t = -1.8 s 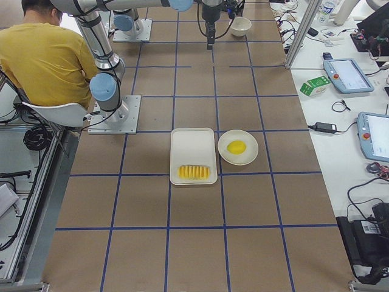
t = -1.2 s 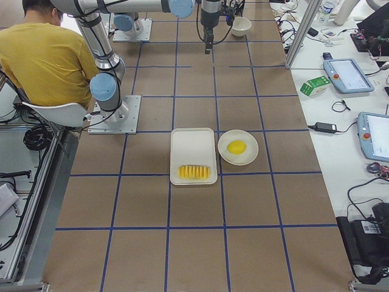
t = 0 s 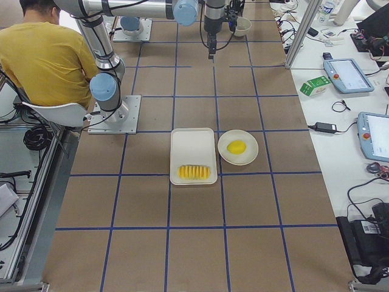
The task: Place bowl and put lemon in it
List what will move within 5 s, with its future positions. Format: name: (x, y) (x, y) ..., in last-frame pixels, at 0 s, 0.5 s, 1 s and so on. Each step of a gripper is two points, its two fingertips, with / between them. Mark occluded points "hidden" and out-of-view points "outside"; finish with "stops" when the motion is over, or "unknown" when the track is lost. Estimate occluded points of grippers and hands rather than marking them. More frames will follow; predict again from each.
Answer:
white bowl: (241, 26) (241, 26) (240, 26) (239, 26) (236, 30) (229, 41) (222, 52) (218, 59) stops
yellow lemon: (236, 147) (236, 147) (236, 147) (236, 147) (236, 147) (236, 147) (236, 147) (236, 141) (233, 126) (231, 107) (226, 75)
left gripper: (211, 58)/(211, 54) (212, 66)/(213, 61) (218, 86)/(218, 81) (224, 108)/(225, 102) (229, 125)/(230, 118) (234, 136)/(235, 129) (239, 147)/(239, 139) (240, 147)/(240, 139) (237, 131)/(238, 124) (234, 112)/(235, 106) (228, 80)/(228, 74)
right gripper: outside (239, 25)/(239, 21) (239, 24)/(239, 20) (238, 23)/(238, 20) (234, 27)/(234, 25) (227, 38)/(227, 35) (220, 48)/(220, 46) (217, 52)/(217, 50) (217, 46)/(217, 43) (217, 41)/(217, 37) outside

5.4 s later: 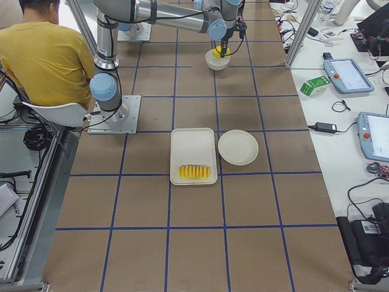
yellow lemon: (222, 52) (220, 55) (218, 58) stops
left gripper: (223, 57)/(224, 50) (222, 59)/(222, 53) (221, 61)/(221, 55) (221, 62)/(221, 56) (222, 61)/(223, 55) (223, 60)/(223, 54) (217, 58)/(218, 53) (211, 57)/(212, 52) (207, 56)/(207, 51) (205, 54)/(205, 49) (203, 52)/(204, 47)

